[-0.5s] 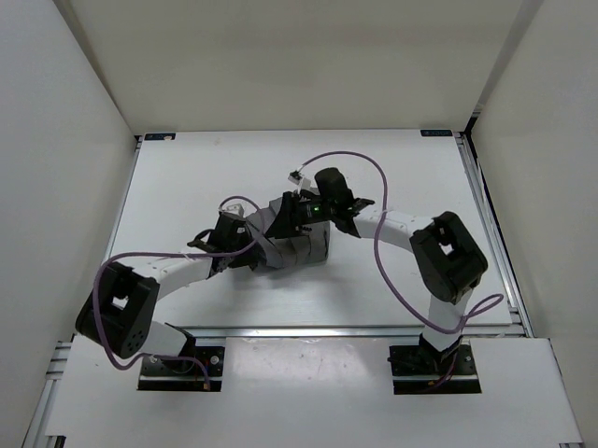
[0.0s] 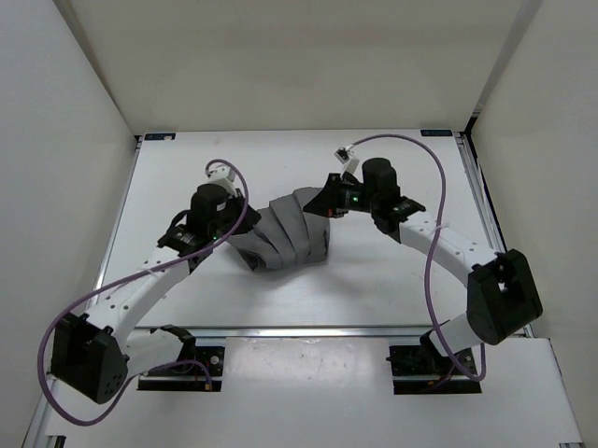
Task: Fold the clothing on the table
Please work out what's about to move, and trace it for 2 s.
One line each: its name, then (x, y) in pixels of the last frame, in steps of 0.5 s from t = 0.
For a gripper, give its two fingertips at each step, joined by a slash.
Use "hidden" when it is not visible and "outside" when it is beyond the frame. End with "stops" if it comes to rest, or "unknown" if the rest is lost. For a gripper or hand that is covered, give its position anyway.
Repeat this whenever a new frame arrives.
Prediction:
robot's left gripper: (261, 216)/(261, 216) (264, 264)/(264, 264) (261, 254)/(263, 254) (233, 263)/(240, 262) unknown
robot's right gripper: (303, 208)/(303, 208) (321, 218)/(321, 218) (324, 225)/(334, 226) (368, 239)/(381, 242) unknown

